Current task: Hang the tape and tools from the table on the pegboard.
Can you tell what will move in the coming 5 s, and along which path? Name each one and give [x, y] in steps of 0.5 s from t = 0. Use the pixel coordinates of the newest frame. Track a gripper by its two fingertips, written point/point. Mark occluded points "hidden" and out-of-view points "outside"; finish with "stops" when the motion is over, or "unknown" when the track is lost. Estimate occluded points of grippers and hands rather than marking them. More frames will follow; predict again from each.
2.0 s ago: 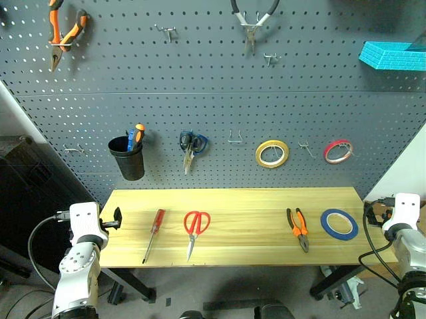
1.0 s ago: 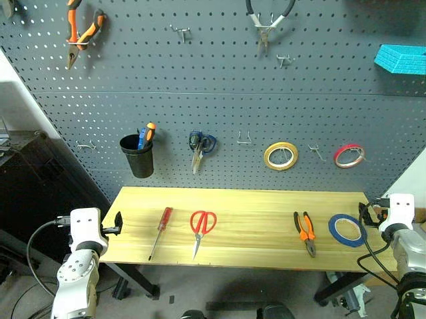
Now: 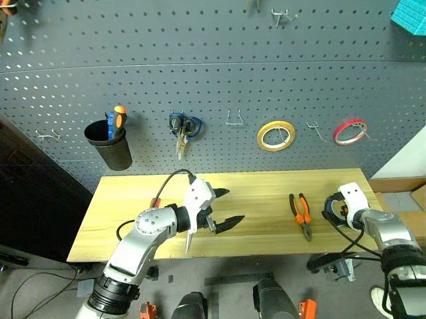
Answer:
blue tape roll: [341, 211] [339, 207] [334, 185] [326, 149] [318, 136] [308, 134] [301, 133] [300, 133] [296, 132] [309, 136] [316, 136]
orange and black pliers: [302, 216] [300, 213] [300, 212] [300, 212] [300, 210] [295, 209] [291, 208] [290, 207] [268, 196] [208, 92] [217, 83]
red-handled scissors: [192, 224] [191, 222] [191, 221] [191, 221] [191, 221] [189, 220] [186, 220] [186, 220] [182, 220] [188, 217] [192, 215]
red-handled screwdriver: [152, 224] [149, 222] [148, 222] [148, 222] [148, 222] [146, 222] [142, 224] [141, 224] [135, 228] [145, 221] [148, 218]
left gripper: [230, 191]/[245, 216] [243, 195]/[253, 225] [241, 192]/[251, 222] [237, 182]/[249, 210] [235, 176]/[248, 204] [222, 182]/[233, 210] [221, 185]/[231, 211] [221, 185]/[231, 211] [190, 187]/[208, 205] [160, 170]/[184, 181] [168, 162]/[193, 174]
right gripper: [324, 212]/[339, 196] [325, 209]/[335, 197] [321, 191]/[328, 182] [312, 162]/[319, 157] [305, 149]/[315, 144] [289, 180]/[305, 179] [282, 194]/[298, 193] [287, 207]/[294, 205] [266, 201]/[272, 199] [202, 104]/[217, 99] [209, 102]/[227, 95]

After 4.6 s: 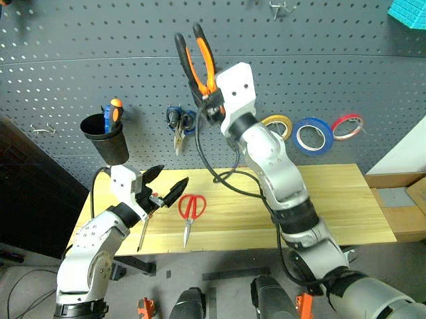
blue tape roll: [312, 136] [316, 136] [321, 136] [324, 135] [321, 135] [318, 134] stops
orange and black pliers: [202, 74] [221, 85] [241, 96] [256, 104] [254, 104] stops
red-handled scissors: [190, 216] [192, 215] [194, 213] [195, 212] [194, 211] [195, 211] [196, 212] [186, 195] [179, 170] [180, 146] [181, 133]
red-handled screwdriver: [147, 219] [149, 217] [150, 215] [151, 213] [152, 212] [150, 213] stops
left gripper: [164, 165]/[189, 177] [169, 162]/[194, 173] [174, 158]/[199, 170] [177, 165]/[202, 176] [168, 218]/[196, 222] [182, 214]/[206, 216] [187, 216]/[194, 218] [176, 201]/[181, 203] [170, 177]/[175, 179] [170, 154]/[175, 156] [167, 149]/[175, 151]
right gripper: [196, 88]/[210, 84] [212, 106]/[231, 98] [228, 123]/[251, 113] [239, 147]/[264, 132] [232, 193]/[250, 172] [230, 195]/[246, 173] [232, 186]/[250, 165] [231, 206]/[245, 179] [228, 213]/[239, 182] [223, 203]/[236, 171] [219, 197]/[233, 167]

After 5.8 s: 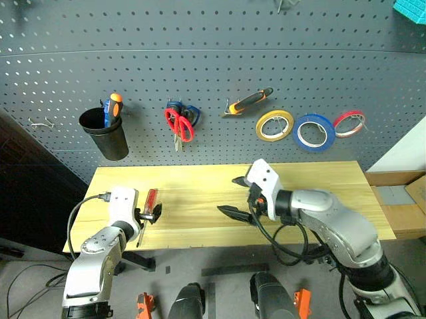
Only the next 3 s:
blue tape roll: [313, 132] [317, 127] [323, 122] [315, 120] [319, 127] [321, 133] [321, 134]
orange and black pliers: [248, 102] [248, 96] [251, 88] [242, 90] [250, 95] [255, 100] [256, 102]
red-handled scissors: [179, 127] [176, 122] [172, 117] [165, 119] [176, 121] [183, 123] [184, 124]
red-handled screwdriver: [147, 215] [144, 212] [143, 209] [143, 221] [113, 134] [72, 67] [55, 41]
left gripper: [130, 201]/[161, 203] [118, 204]/[146, 206] [137, 191]/[156, 191] [140, 203]/[147, 203] [105, 113]/[117, 114] [61, 45]/[76, 45] [43, 18]/[59, 17]
right gripper: [217, 207]/[232, 181] [200, 197]/[218, 174] [198, 199]/[216, 175] [200, 189]/[218, 166] [205, 191]/[220, 163] [204, 181]/[219, 151] [202, 173]/[218, 144]

